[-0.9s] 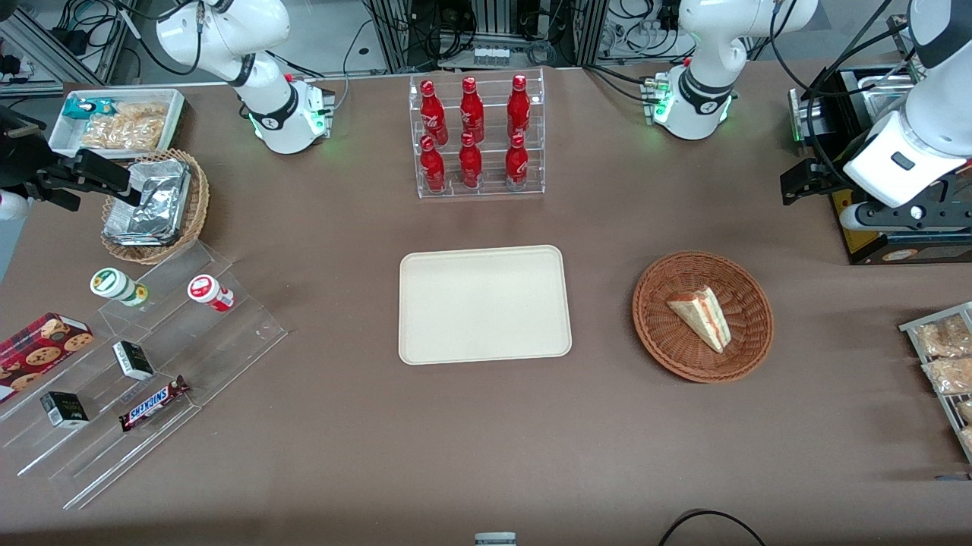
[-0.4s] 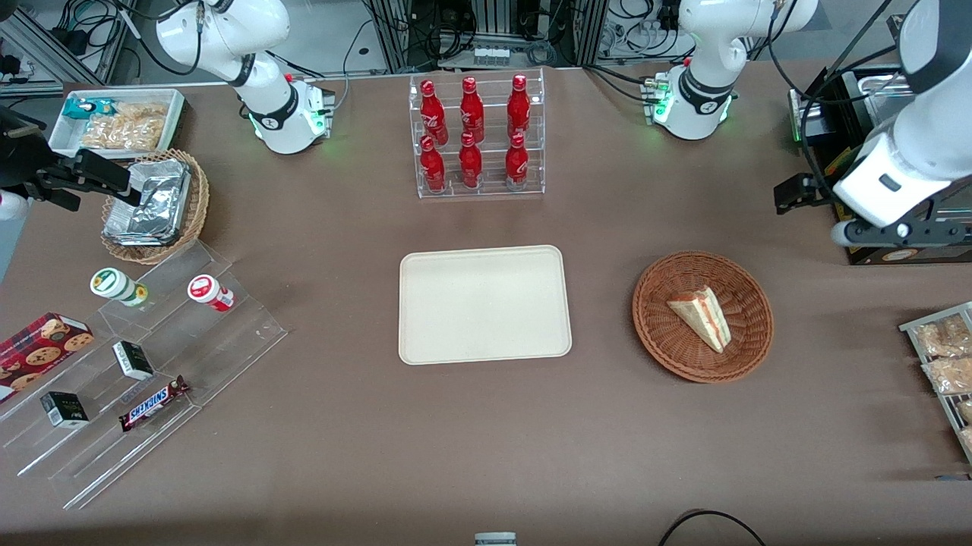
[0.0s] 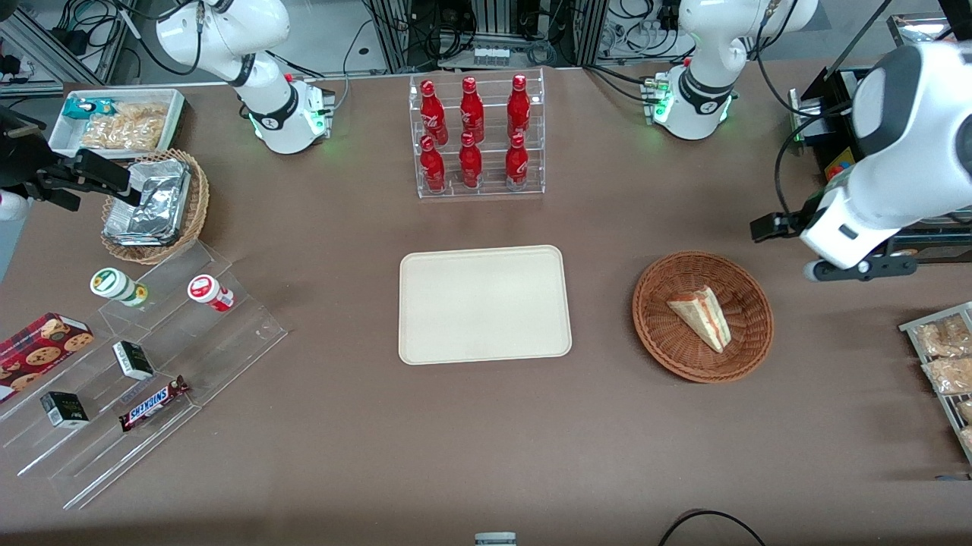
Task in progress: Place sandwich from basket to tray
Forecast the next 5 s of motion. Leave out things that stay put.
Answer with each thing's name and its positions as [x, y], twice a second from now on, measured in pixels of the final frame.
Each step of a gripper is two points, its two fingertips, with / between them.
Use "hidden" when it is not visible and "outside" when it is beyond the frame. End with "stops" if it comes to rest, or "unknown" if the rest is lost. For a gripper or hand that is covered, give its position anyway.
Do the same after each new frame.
triangular sandwich: [702, 315] [702, 315] [702, 315] [702, 315] [702, 315] [702, 313] [661, 298] [583, 301] [519, 306] [491, 303] [488, 302]
gripper: [757, 238]/[812, 233] [726, 276]/[772, 267] [697, 298]/[731, 274] [691, 313]/[718, 284] [687, 315]/[710, 289] [697, 306]/[703, 299] [662, 281]/[668, 276] [575, 279]/[581, 276] [513, 284]/[519, 282] [482, 281]/[488, 279] [478, 284]/[494, 281]

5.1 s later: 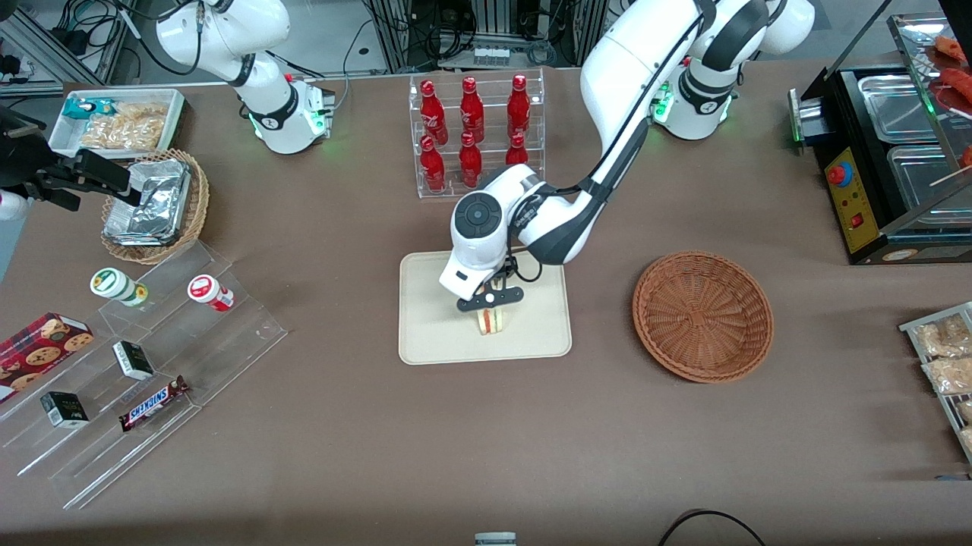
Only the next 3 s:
gripper: [473, 285]/[494, 281] [470, 273]/[513, 263] [541, 279]/[586, 259] [626, 284]/[673, 266] [712, 260]/[765, 248] [767, 220]/[826, 213] unknown

